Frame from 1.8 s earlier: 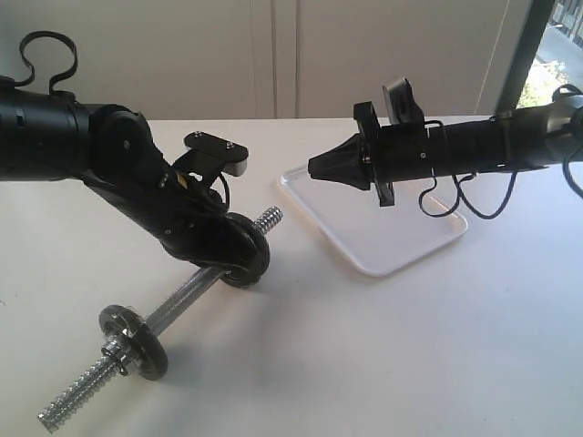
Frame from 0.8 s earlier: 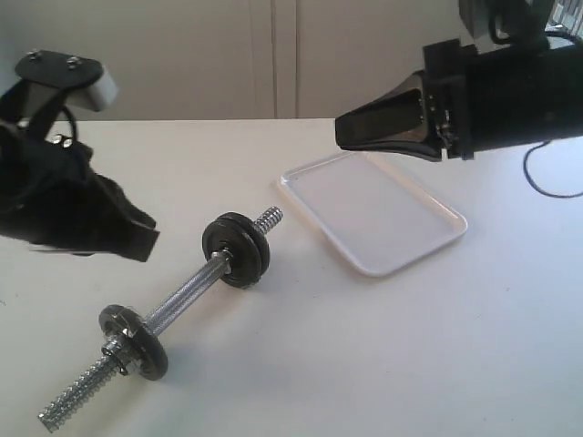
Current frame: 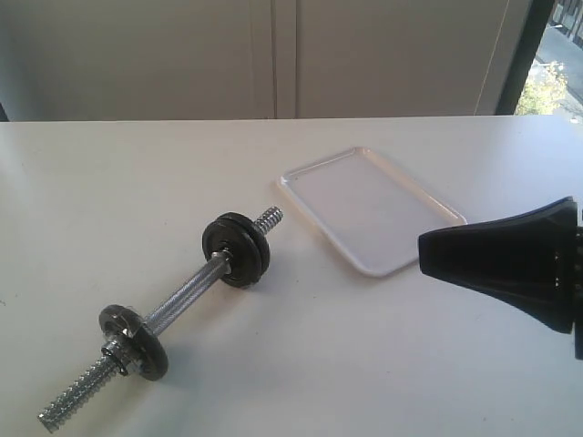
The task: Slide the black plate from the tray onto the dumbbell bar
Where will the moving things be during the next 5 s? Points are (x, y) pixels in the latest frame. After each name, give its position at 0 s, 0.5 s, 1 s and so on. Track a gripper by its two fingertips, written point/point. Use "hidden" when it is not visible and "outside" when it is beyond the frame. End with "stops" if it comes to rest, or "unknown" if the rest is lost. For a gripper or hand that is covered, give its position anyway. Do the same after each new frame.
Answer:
robot's right gripper: (413, 251)/(413, 251) (413, 250)/(414, 250) (413, 252)/(414, 252) (413, 253)/(413, 253) (413, 253)/(413, 253) (413, 253)/(413, 253) (413, 253)/(413, 253) (413, 253)/(413, 253) (406, 260)/(406, 259) (418, 258)/(419, 257) (442, 263)/(442, 262)

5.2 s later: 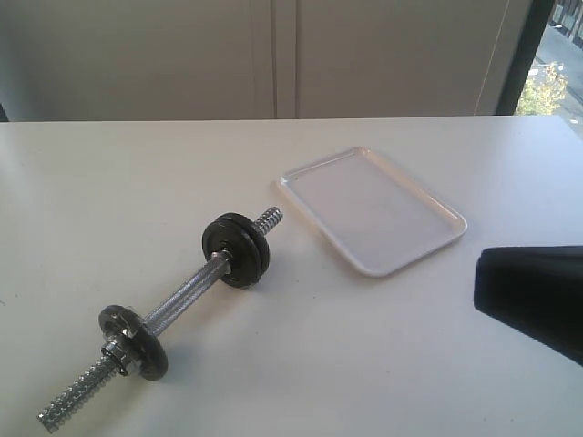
robot's right gripper: (462, 273)/(462, 273) (503, 302)/(504, 301) outside outside outside outside outside outside outside outside outside

